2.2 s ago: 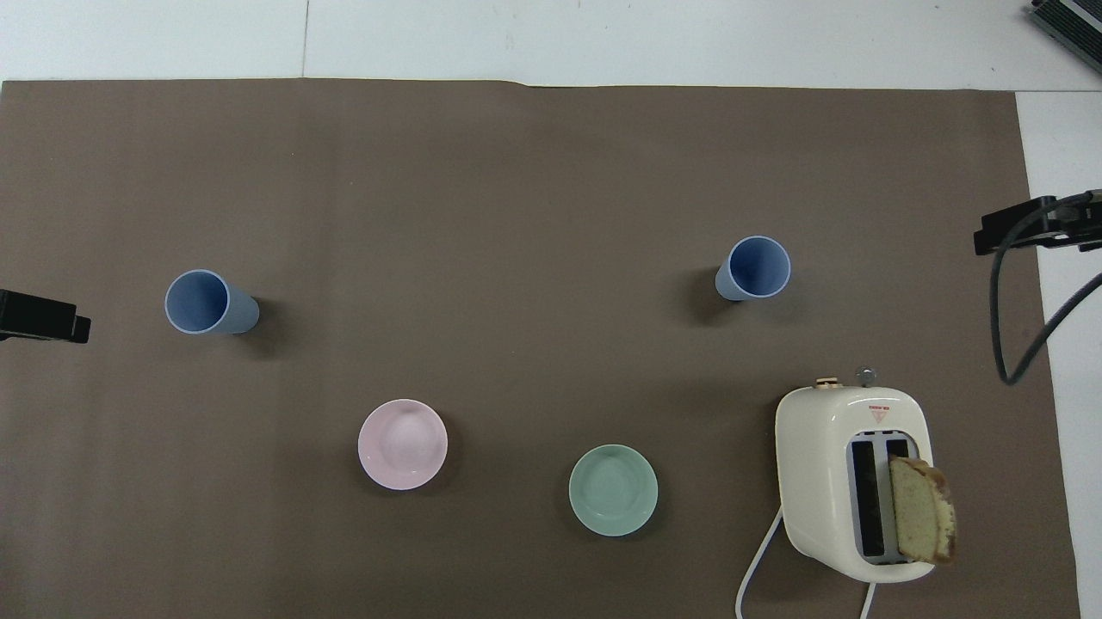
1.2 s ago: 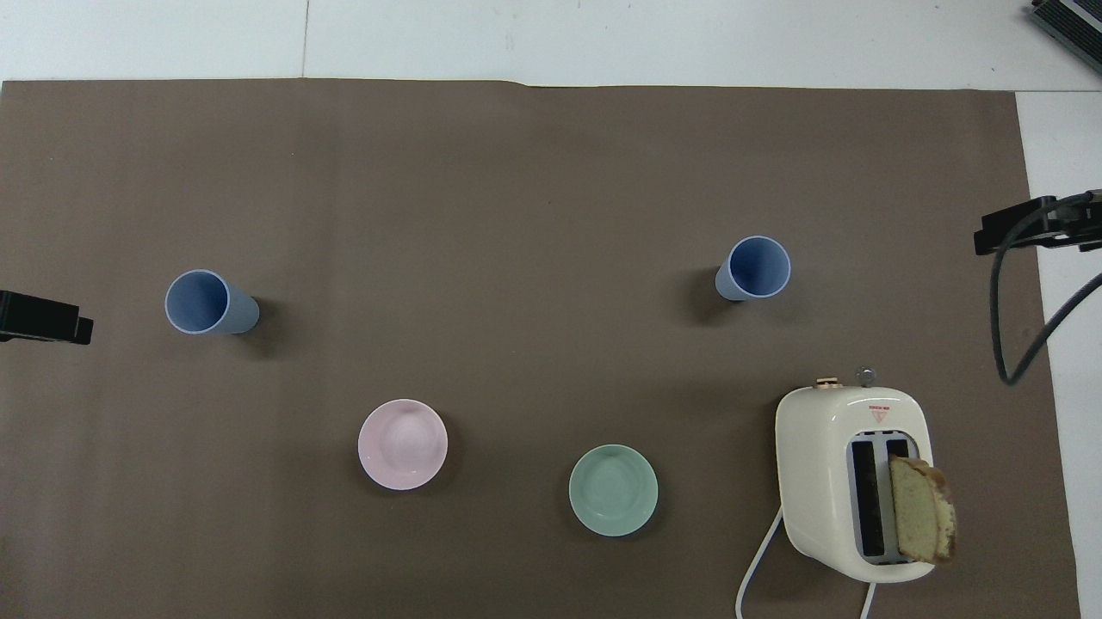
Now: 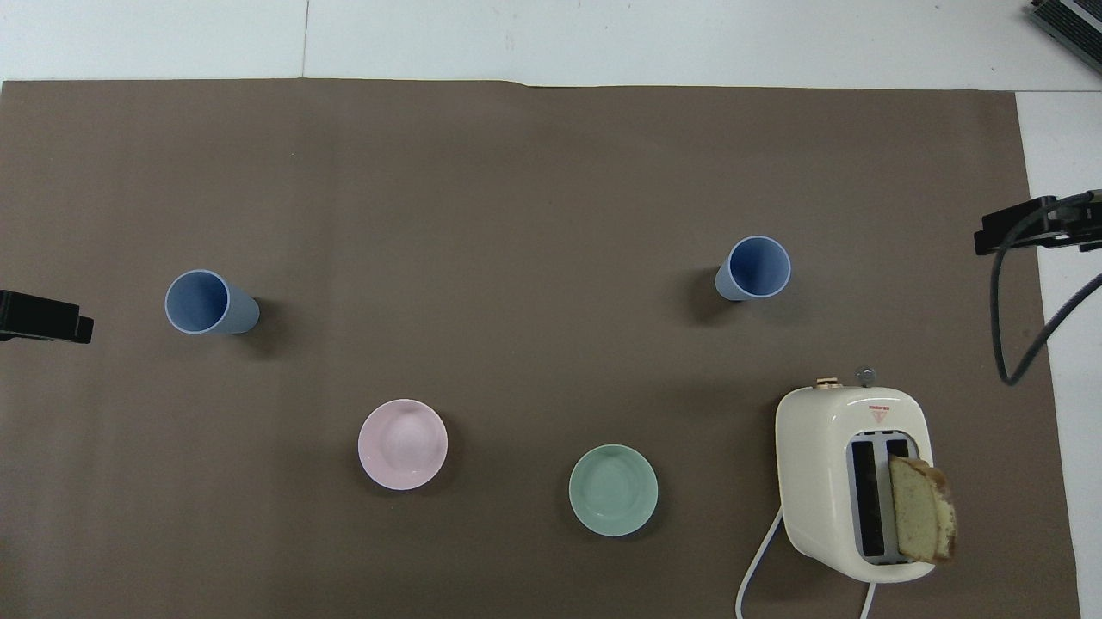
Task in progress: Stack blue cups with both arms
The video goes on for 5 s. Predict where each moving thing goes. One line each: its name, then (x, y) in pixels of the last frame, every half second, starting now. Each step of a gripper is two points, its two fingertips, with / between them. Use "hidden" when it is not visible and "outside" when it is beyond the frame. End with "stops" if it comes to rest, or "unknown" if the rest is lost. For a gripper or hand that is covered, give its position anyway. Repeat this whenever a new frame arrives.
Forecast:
blue cup: (210, 304) (210, 304) (210, 304) (210, 304) (210, 304) (207, 293) (218, 274) (302, 251) (438, 268) (491, 296) (503, 307)
robot's left gripper: (80, 329)/outside (85, 308)/outside (110, 288)/(28, 297) (166, 287)/(97, 298) (198, 300)/(135, 310) (176, 301)/(162, 304) (161, 278)/(157, 279) (260, 256)/(256, 258) (407, 271)/(403, 273) (468, 305)/(465, 306) (479, 312)/(475, 313)

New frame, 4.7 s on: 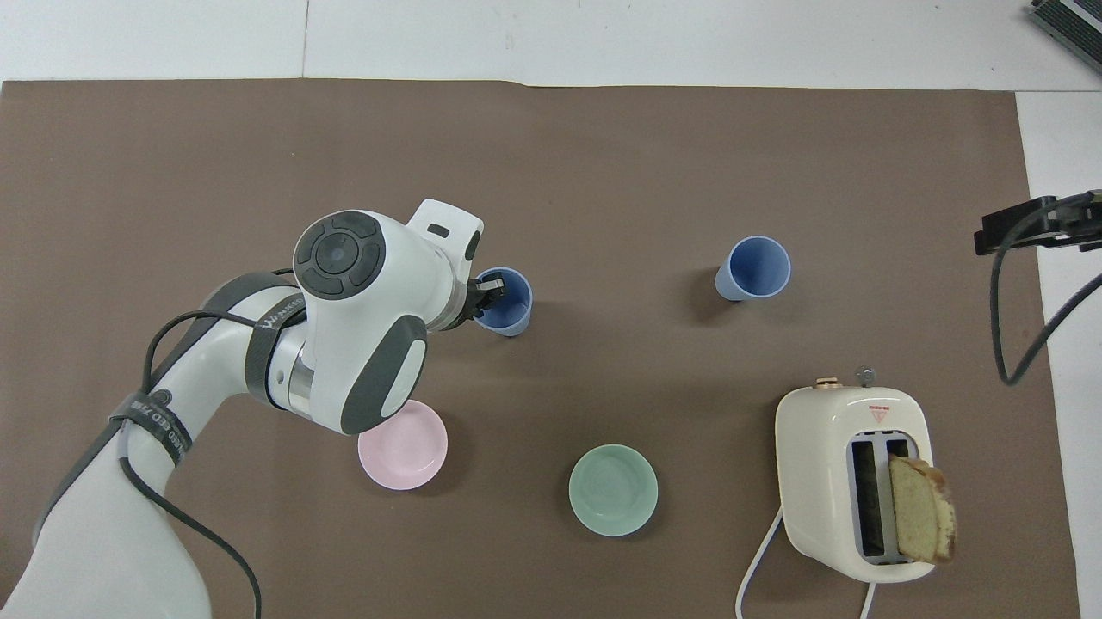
blue cup: (752, 270) (752, 270) (752, 270) (752, 270) (752, 270) (752, 270) (752, 270) (752, 270) (752, 270) (757, 273) (725, 250)
robot's left gripper: (472, 306)/(469, 308) (479, 311)/(476, 312) (479, 291)/(430, 308) (385, 271)/(313, 283) (239, 297)/(153, 296) (138, 311)/(35, 304) (122, 308)/(21, 310) (112, 295)/(8, 299) (111, 315)/(8, 319) stops
robot's right gripper: (1080, 240)/(983, 244) (1080, 240)/(983, 244) (1080, 240)/(983, 244) (1074, 240)/(978, 242) (1023, 225)/(936, 227) (898, 235)/(827, 241) (849, 252)/(785, 259) (828, 268)/(766, 276) (803, 272)/(770, 279) (785, 268)/(781, 269) (755, 250)/(751, 250)

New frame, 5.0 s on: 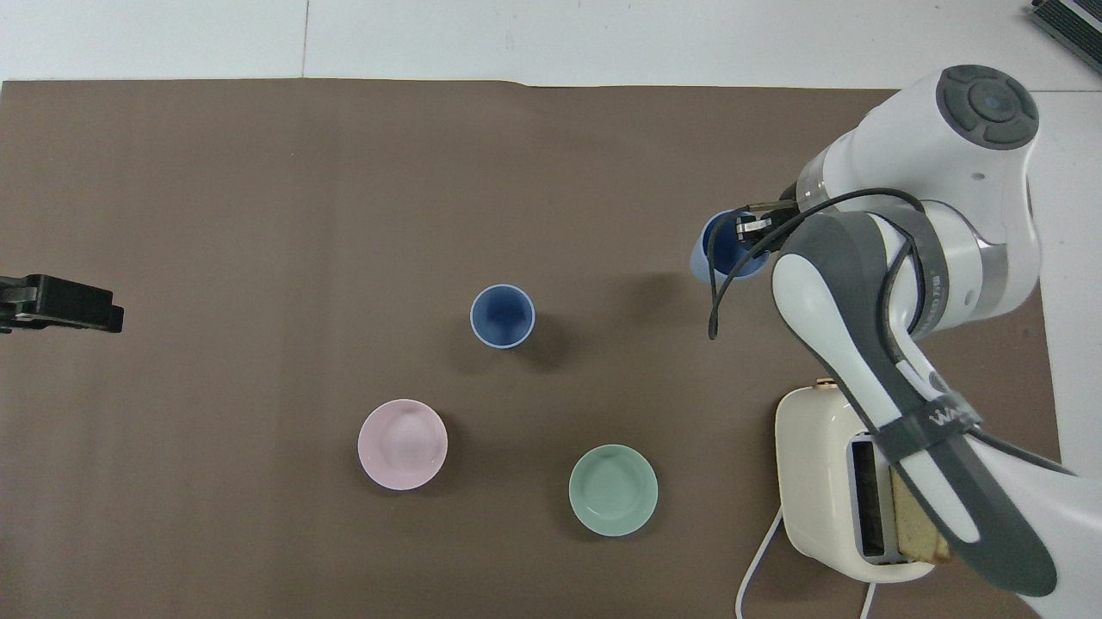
blue cup: (728, 249) (632, 259) (548, 276) (507, 286) (504, 286) (500, 294) (496, 302) (496, 304) (499, 305) stops
robot's right gripper: (757, 249)/(753, 250) (664, 268)/(659, 268) (586, 282)/(581, 281) (546, 294)/(542, 293) (544, 290)/(540, 290) (543, 294)/(538, 293) (534, 305)/(530, 305) (536, 310)/(531, 310) (535, 308)/(530, 308) (540, 309)/(536, 309) (550, 310)/(524, 308)

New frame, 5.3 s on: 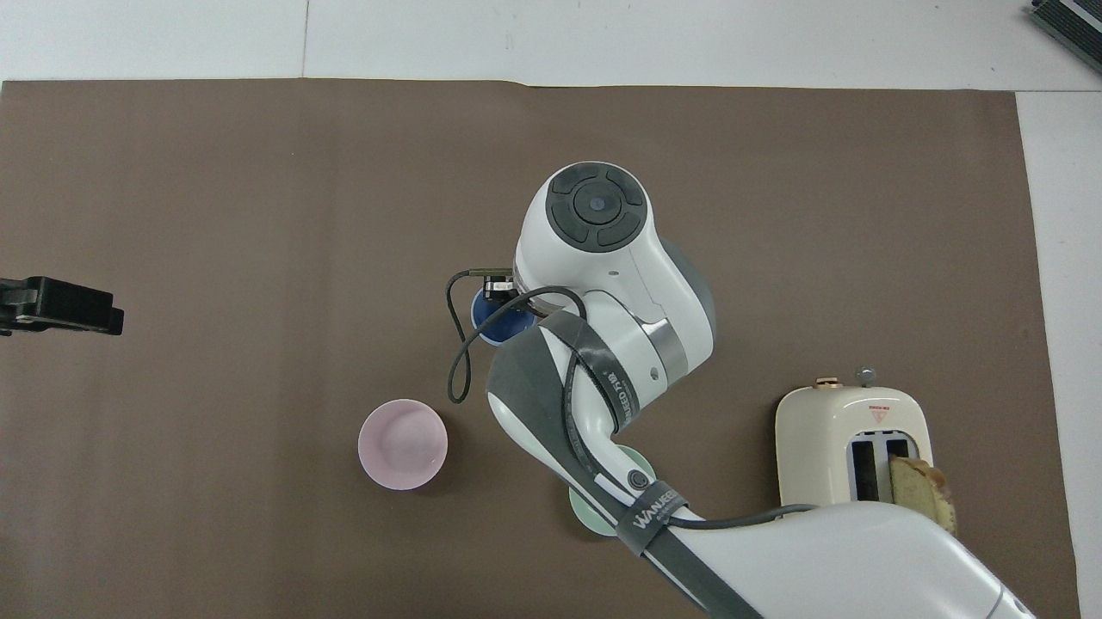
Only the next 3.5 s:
robot's right gripper: (554, 309)/(522, 307) (619, 291)/(549, 285) (787, 236)/(709, 234) (941, 221)/(854, 224) (1041, 234)/(946, 235) (1070, 260)/(969, 260) stops

